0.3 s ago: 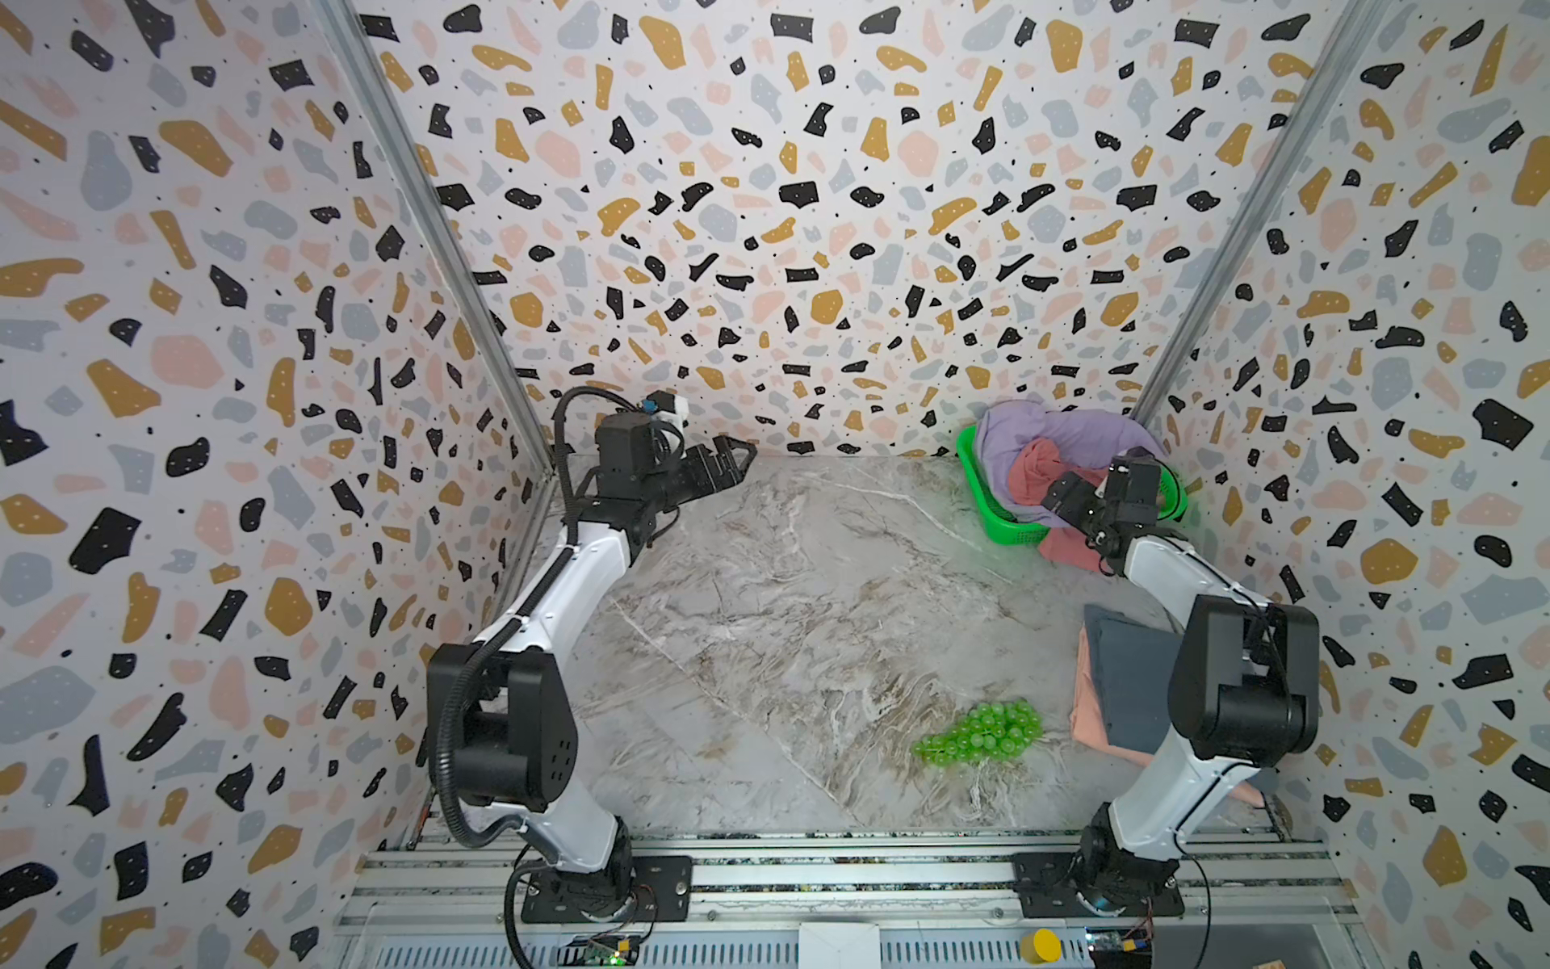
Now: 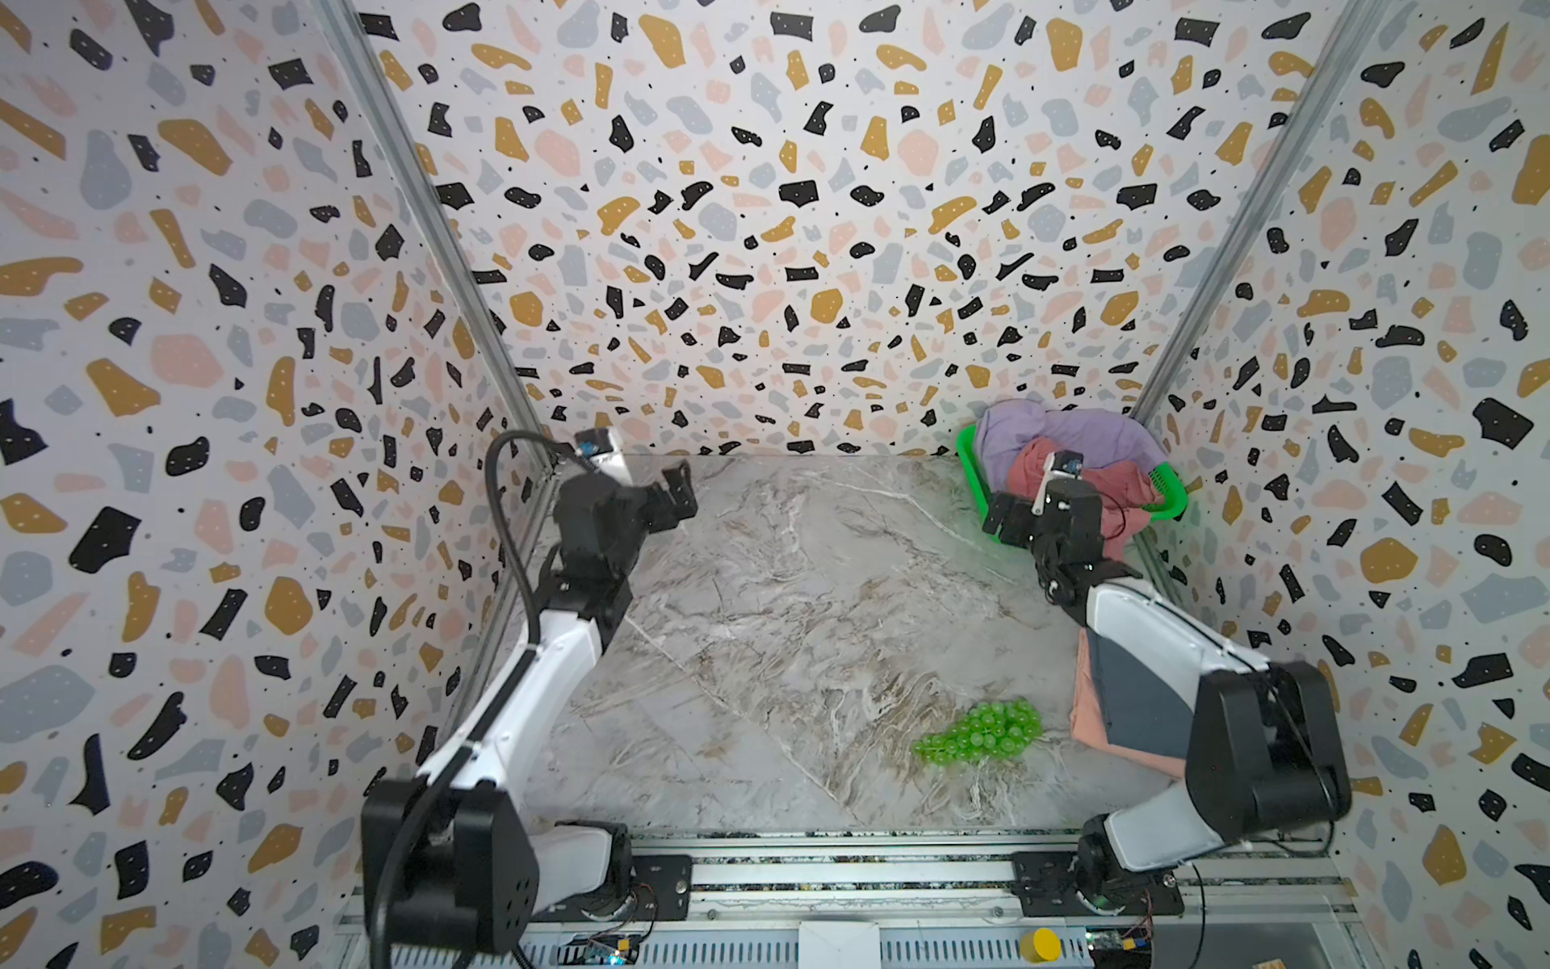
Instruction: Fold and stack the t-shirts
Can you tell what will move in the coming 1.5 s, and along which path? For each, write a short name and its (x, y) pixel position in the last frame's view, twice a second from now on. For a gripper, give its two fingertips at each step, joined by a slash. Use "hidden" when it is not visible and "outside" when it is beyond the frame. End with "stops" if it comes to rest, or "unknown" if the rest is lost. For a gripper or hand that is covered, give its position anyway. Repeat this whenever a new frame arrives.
left gripper: (685, 460)/(671, 470) (625, 573)/(591, 586) (612, 605)/(564, 621) (621, 593)/(567, 610)
right gripper: (991, 497)/(1022, 497) (1032, 581)/(1070, 585) (1031, 602)/(1083, 604) (1020, 592)/(1078, 594)

